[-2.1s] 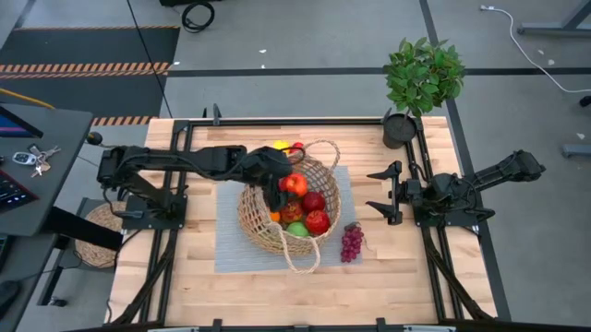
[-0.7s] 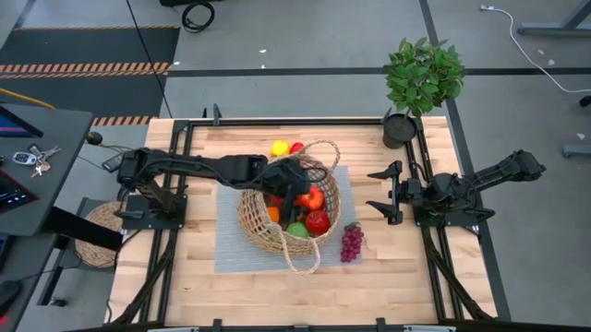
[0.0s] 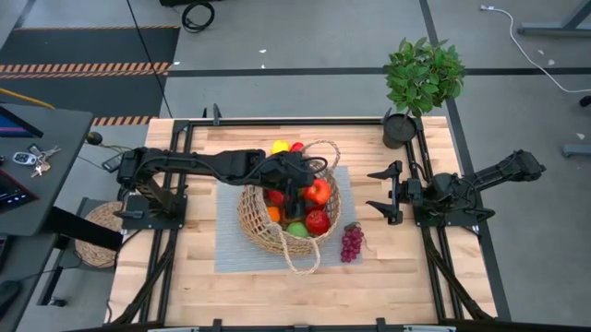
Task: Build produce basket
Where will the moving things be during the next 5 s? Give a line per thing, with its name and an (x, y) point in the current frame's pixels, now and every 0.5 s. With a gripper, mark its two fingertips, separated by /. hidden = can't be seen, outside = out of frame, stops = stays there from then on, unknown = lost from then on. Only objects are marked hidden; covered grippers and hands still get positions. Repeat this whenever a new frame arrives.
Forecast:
red-orange pomegranate: (317, 191) (316, 191) (307, 207) stops
robot's left gripper: (315, 179)/(317, 202) (315, 178)/(317, 201) (311, 179)/(313, 204) (298, 166)/(298, 195) (266, 127)/(278, 147) (248, 123)/(264, 137) (255, 127)/(270, 136) (262, 125)/(275, 135) (268, 139)/(282, 145) (275, 139)/(286, 149) (275, 148)/(286, 158)

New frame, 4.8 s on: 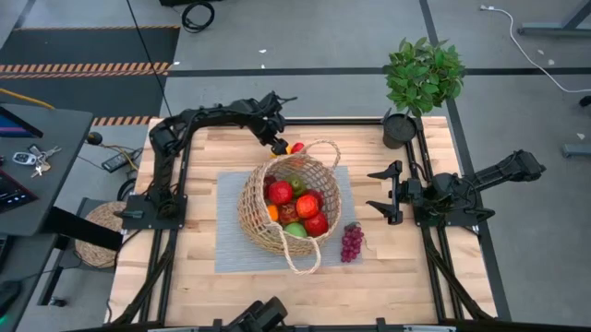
yellow bell pepper: (282, 150) (284, 150) (283, 146) (279, 125) (282, 131) (285, 146) (291, 180) (292, 183) (293, 184) (293, 183) (293, 167)
robot's left gripper: (274, 147)/(286, 157) (276, 148)/(286, 157) (276, 143)/(284, 152) (274, 122)/(281, 133) (271, 106)/(277, 121) (285, 137)/(285, 158) (294, 169)/(285, 190) (295, 180)/(284, 185) (293, 188)/(287, 177) (294, 187)/(287, 177) (293, 154)/(287, 182)

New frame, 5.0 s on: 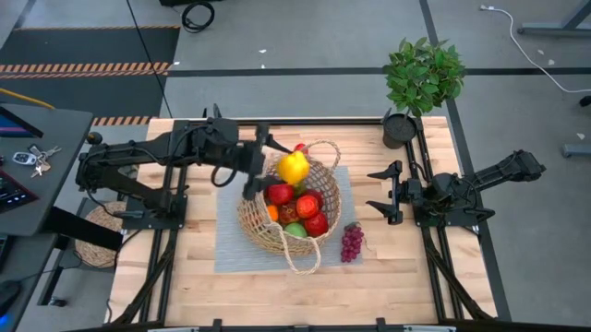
yellow bell pepper: (293, 167) (299, 170) (305, 181) (310, 188) (312, 187) (311, 184) (309, 180) stops
robot's left gripper: (293, 154)/(287, 182) (290, 149)/(296, 166) (303, 176)/(309, 196) (305, 178)/(307, 200) (308, 178)/(309, 201) (311, 166)/(312, 193) (310, 172)/(306, 201) (277, 166)/(277, 194) (254, 143)/(260, 170) (251, 138)/(257, 166) (246, 128)/(255, 153)
robot's right gripper: (366, 201)/(367, 175) (366, 201)/(367, 175) (366, 201)/(367, 175) (366, 201)/(367, 175) (366, 201)/(367, 175) (366, 201)/(367, 176) (366, 201)/(367, 175) (366, 183)/(372, 160) (351, 155)/(361, 137) (332, 145)/(340, 130) (321, 139)/(324, 122)

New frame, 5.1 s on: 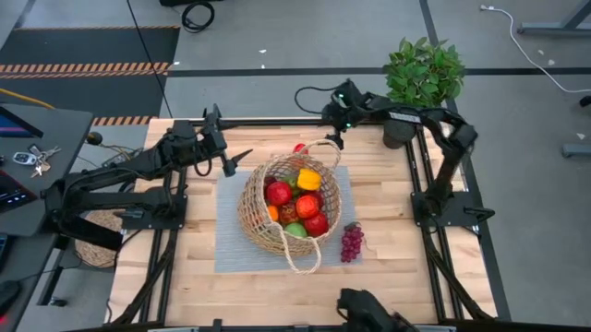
red-yellow mango: (300, 152) (300, 152) (300, 152) (300, 153) (304, 155) (319, 154) (327, 154) (324, 153) (323, 153) (324, 152) (329, 145)
robot's left gripper: (244, 125)/(254, 150) (245, 127)/(252, 153) (246, 129)/(253, 154) (246, 129)/(253, 155) (246, 130)/(253, 156) (246, 130)/(253, 156) (246, 130)/(253, 156) (243, 133)/(248, 160) (238, 149)/(242, 174) stops
robot's right gripper: (317, 143)/(318, 126) (303, 149)/(301, 132) (299, 164)/(294, 146) (296, 165)/(291, 147) (298, 167)/(295, 150) (303, 161)/(302, 152) (305, 155)/(304, 140) (318, 152)/(321, 134) (322, 160)/(327, 142) (325, 159)/(328, 146) (329, 152)/(333, 141)

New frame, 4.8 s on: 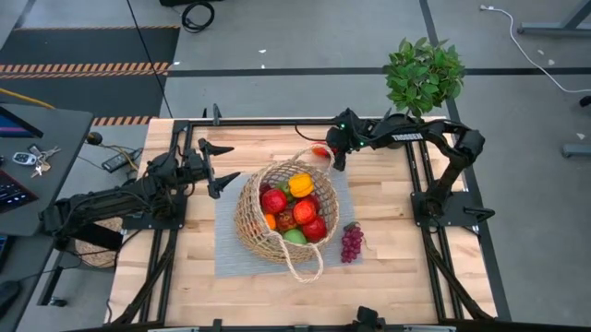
red-yellow mango: (325, 150) (334, 136) (331, 152) (327, 168) (322, 181) (312, 182) (317, 169) (310, 189) (304, 210) (312, 195) (306, 196)
robot's right gripper: (326, 156)/(329, 146) (332, 143)/(337, 132) (340, 147)/(344, 135) (343, 163)/(342, 148) (326, 193)/(325, 175) (316, 193)/(319, 174) (320, 177)/(321, 165) (317, 192)/(318, 178) (310, 219)/(308, 202) (314, 206)/(316, 189) (318, 201)/(319, 184)

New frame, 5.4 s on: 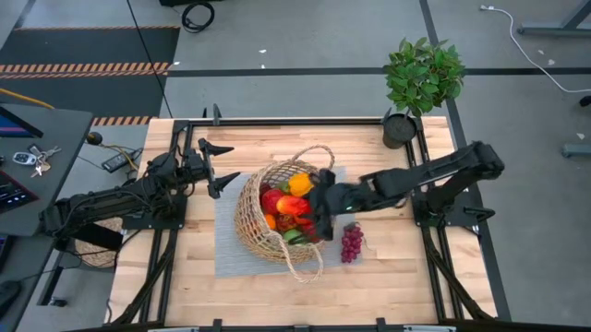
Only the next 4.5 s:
red-yellow mango: (295, 206) (293, 216) (277, 228) stops
purple grape bunch: (352, 243) (352, 243) (352, 243) (352, 243) (352, 243) (351, 243) (349, 243) (345, 244) (341, 244) (337, 245)
robot's right gripper: (300, 214)/(302, 198) (302, 221)/(302, 201) (330, 226)/(325, 199) (349, 242)/(348, 219) (354, 245)/(353, 224) (358, 250)/(351, 228) (356, 252)/(346, 233) (352, 250)/(344, 230) (350, 249)/(344, 232) (345, 248)/(341, 236)

